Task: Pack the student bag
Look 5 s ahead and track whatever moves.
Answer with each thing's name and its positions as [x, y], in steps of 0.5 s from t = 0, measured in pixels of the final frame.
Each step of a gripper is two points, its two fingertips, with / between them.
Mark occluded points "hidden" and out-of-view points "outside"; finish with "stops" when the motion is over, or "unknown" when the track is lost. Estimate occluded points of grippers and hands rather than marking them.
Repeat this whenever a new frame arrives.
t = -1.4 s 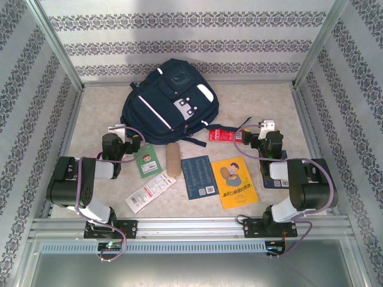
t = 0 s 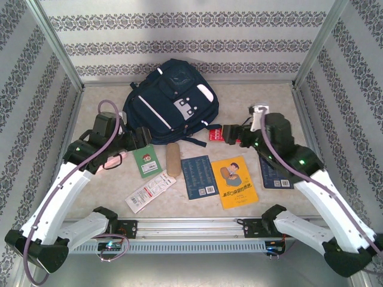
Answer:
navy blue backpack: [170, 104] [170, 104] [170, 104] [170, 104] [169, 104] [172, 106] [191, 123] [191, 143] [191, 143] [192, 143] [196, 142]
small red packet: [226, 136] [226, 136] [226, 136] [226, 136] [226, 136] [228, 137] [240, 141] hidden hidden hidden [249, 143]
robot's left gripper: [124, 141]/[146, 135] [124, 148]/[146, 143] [115, 149]/[138, 144] [116, 149]/[139, 144] [117, 149]/[140, 144] [114, 148]/[137, 143] [106, 140]/[130, 133] [125, 131]/[147, 124] [145, 123]/[162, 116] [157, 127]/[172, 121] [159, 129]/[173, 123]
robot's right gripper: [226, 126]/[249, 124] [183, 130]/[200, 126] [157, 110]/[171, 108] [153, 117]/[161, 116] [156, 115]/[157, 115] [167, 91]/[167, 91] [185, 110]/[185, 110] [183, 146]/[184, 145] [207, 132]/[208, 132] [226, 172]/[227, 172] [223, 164]/[224, 165]

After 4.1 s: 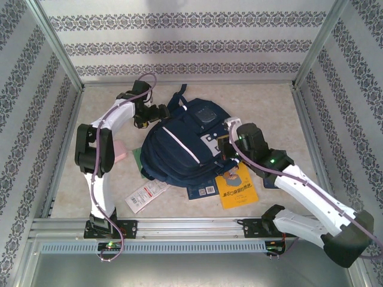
navy blue backpack: [191, 143] [193, 143] [199, 142] [213, 142] [224, 142] [220, 139] [214, 136] [202, 132] [198, 131] [197, 130] [196, 127]
small red packet: hidden hidden [250, 142] [258, 141] [265, 139] [267, 135] [269, 132] hidden [248, 111] stops
tan glasses case: hidden hidden hidden hidden [196, 170] [195, 169] [195, 168] [195, 167] [195, 167] [196, 166] [197, 161]
dark blue book: [200, 178] [200, 178] [203, 181] [211, 190] [218, 197] [218, 197] [218, 197] [218, 197] [218, 196] [218, 193] [218, 186]
yellow picture book: [235, 182] [235, 182] [238, 184] [246, 188] [253, 191] stops
dark blue book: [276, 169] [276, 169] [278, 170] [283, 171] [287, 173] stops
robot's left gripper: [149, 124]/[166, 117] [158, 128]/[173, 121] [157, 129]/[170, 122] [165, 131]/[176, 120] [177, 143]/[191, 134] [174, 131]/[189, 124] [179, 148]/[193, 141] [168, 142]/[184, 135] [149, 128]/[166, 121] [147, 130]/[164, 122] [147, 139]/[162, 133]
robot's right gripper: [219, 140]/[219, 140] [225, 174]/[226, 174] [222, 159]/[224, 159] [220, 125]/[230, 128] [209, 110]/[223, 111] [255, 135]/[269, 143] [232, 125]/[245, 131] [228, 112]/[245, 117] [228, 183]/[229, 183] [226, 181]/[227, 181] [226, 157]/[230, 157]

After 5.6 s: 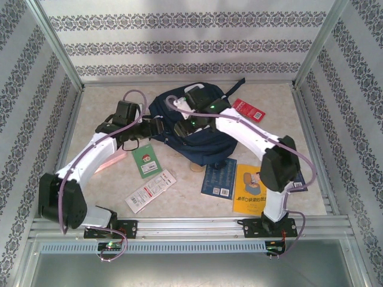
robot's left gripper: [145, 131]/[160, 128] [130, 130]/[147, 125] [132, 131]/[148, 126] [145, 132]/[158, 132] [163, 130]/[169, 129] [166, 131]/[171, 131] [169, 132]/[173, 133] [168, 131]/[171, 132] [172, 136]/[172, 136] [177, 142]/[177, 142] [189, 149]/[189, 150]
robot's right gripper: [180, 130]/[189, 123] [178, 135]/[186, 129] [184, 134]/[185, 133] [186, 126]/[187, 126] [187, 117]/[188, 117] [189, 113]/[189, 114] [190, 110]/[191, 110] [190, 108]/[190, 108] [189, 110]/[189, 110] [186, 111]/[186, 111] [182, 114]/[183, 114]

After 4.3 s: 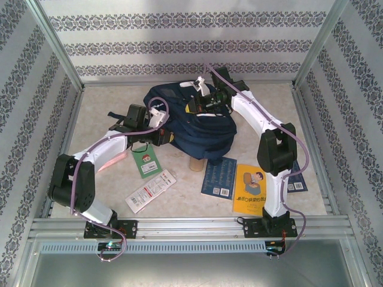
navy blue backpack: [193, 117] [191, 118] [190, 119] [188, 118] [186, 119] [184, 119] [179, 119] [178, 121] [178, 125] stops
tan glasses case: [197, 155] [197, 155] [197, 155] [195, 153] [193, 153] [189, 154] [186, 155] stops
robot's left gripper: [172, 138]/[172, 138] [184, 147]/[184, 147] [194, 152]/[194, 152] [199, 154]/[199, 154] [200, 152]/[200, 152] [191, 151]/[192, 151] [179, 147]/[179, 147] [176, 150]/[177, 150] [180, 154]/[181, 154] [195, 154]/[195, 154] [201, 153]/[202, 153]
robot's right gripper: [187, 111]/[188, 111] [183, 113]/[184, 113] [179, 116]/[180, 116] [175, 118]/[176, 119] [170, 109]/[179, 112] [220, 117]/[229, 122] [216, 128]/[224, 136] [214, 135]/[214, 135] stops

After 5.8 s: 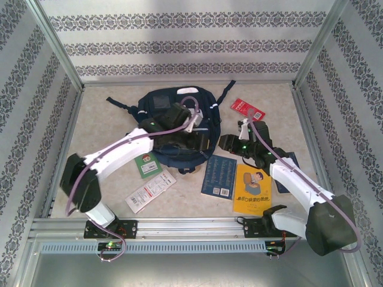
navy blue backpack: [180, 126] [180, 126] [180, 126] [180, 126] [180, 126] [180, 126] [180, 126] [180, 126] [180, 126] [178, 128] [173, 131]
robot's left gripper: [198, 146]/[207, 146] [169, 142]/[177, 141] [167, 141]/[176, 140] [167, 140]/[175, 139] [165, 139]/[173, 138] [165, 130]/[178, 132] [180, 126]/[191, 128] [186, 131]/[192, 133] [186, 137]/[192, 138] [186, 131]/[187, 131] [180, 121]/[186, 123]
robot's right gripper: [219, 141]/[226, 143] [205, 154]/[211, 155] [206, 157]/[214, 156] [202, 155]/[210, 156] [203, 158]/[204, 158] [205, 157]/[206, 157] [205, 158]/[205, 158] [206, 157]/[206, 157] [206, 156]/[206, 156] [211, 156]/[211, 156] [215, 151]/[215, 151]

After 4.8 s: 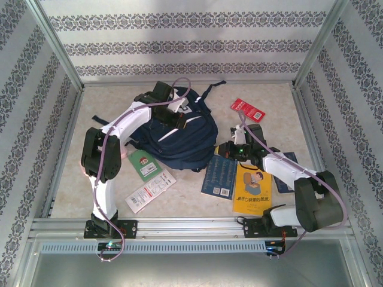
navy blue backpack: [174, 130] [172, 132] [171, 131] [170, 130] [169, 130] [168, 131] [166, 128] [162, 110] [165, 111] [168, 112] [168, 112]
robot's left gripper: [184, 125]/[184, 125] [184, 120]/[193, 125] [188, 147]/[197, 155] [193, 152]/[193, 153] [186, 147]/[186, 148] [179, 149]/[179, 150] [183, 144]/[183, 144] [182, 113]/[183, 113] [196, 115]/[197, 116] [191, 108]/[199, 114] [154, 119]/[167, 122]
robot's right gripper: [217, 150]/[218, 151] [209, 154]/[209, 154] [205, 154]/[205, 154] [206, 153]/[207, 154] [211, 145]/[212, 145] [211, 134]/[211, 134] [214, 122]/[223, 126] [226, 131]/[237, 135] [225, 139]/[239, 142] [202, 152]/[216, 148] [186, 165]/[201, 153]

